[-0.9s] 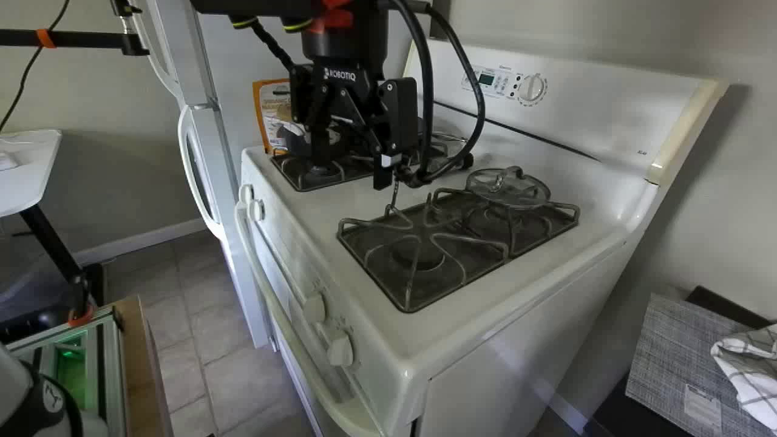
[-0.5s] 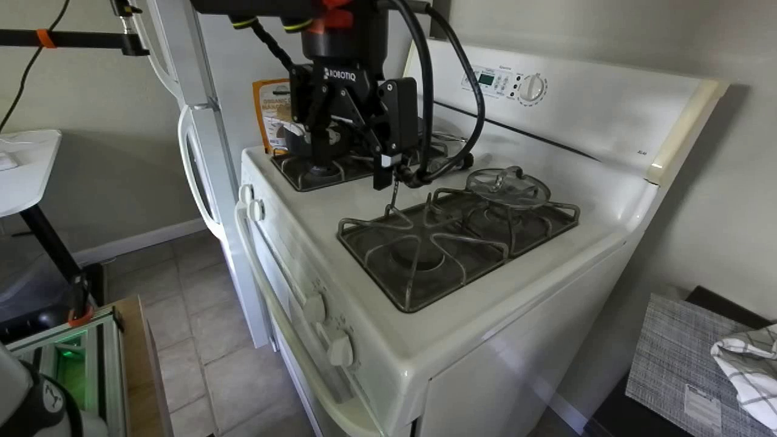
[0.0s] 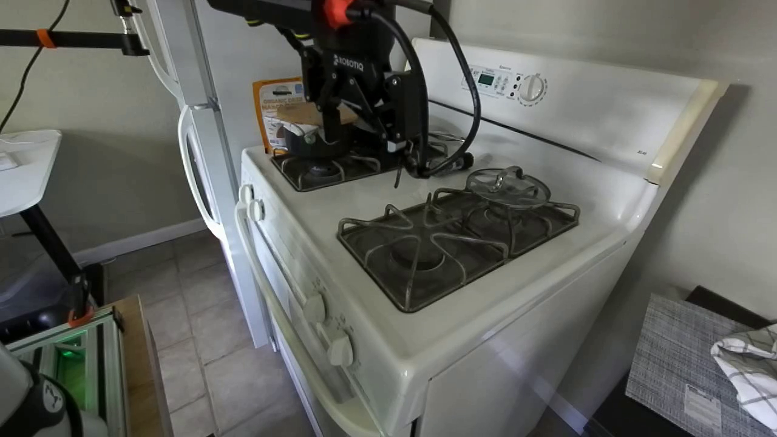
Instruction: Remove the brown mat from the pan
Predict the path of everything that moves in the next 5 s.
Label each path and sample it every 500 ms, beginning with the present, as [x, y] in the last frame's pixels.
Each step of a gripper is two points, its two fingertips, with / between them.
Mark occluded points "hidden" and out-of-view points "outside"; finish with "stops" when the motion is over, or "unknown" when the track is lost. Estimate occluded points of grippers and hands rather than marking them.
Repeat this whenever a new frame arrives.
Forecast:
gripper: [388, 170]/[335, 145] [401, 90]/[356, 59] [379, 85]/[344, 47] [368, 93]/[338, 55] [353, 122]/[330, 87] [350, 129]/[333, 102] [348, 131]/[333, 106] [351, 141]/[336, 115] [348, 131]/[336, 107] [332, 121]/[329, 114] [334, 110]/[332, 107]

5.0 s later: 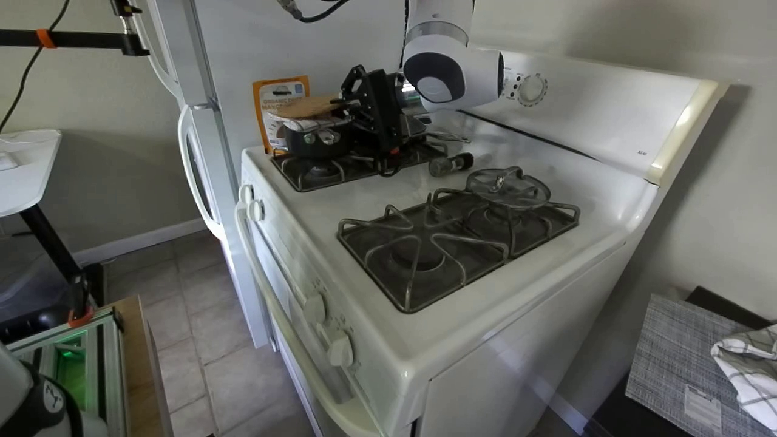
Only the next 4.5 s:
round brown mat: [312, 107] [327, 100] hidden [341, 102] [355, 124] hidden [399, 206] [404, 226] [407, 235] [408, 235]
gripper: [334, 110]/[332, 107] [351, 95]/[350, 91] [355, 103]/[354, 98] [344, 105]/[343, 99] [388, 116]/[388, 110] [389, 186]/[389, 181] [402, 211]/[402, 206] [417, 253]/[418, 232] [455, 274]/[459, 217] [439, 190]/[426, 131]

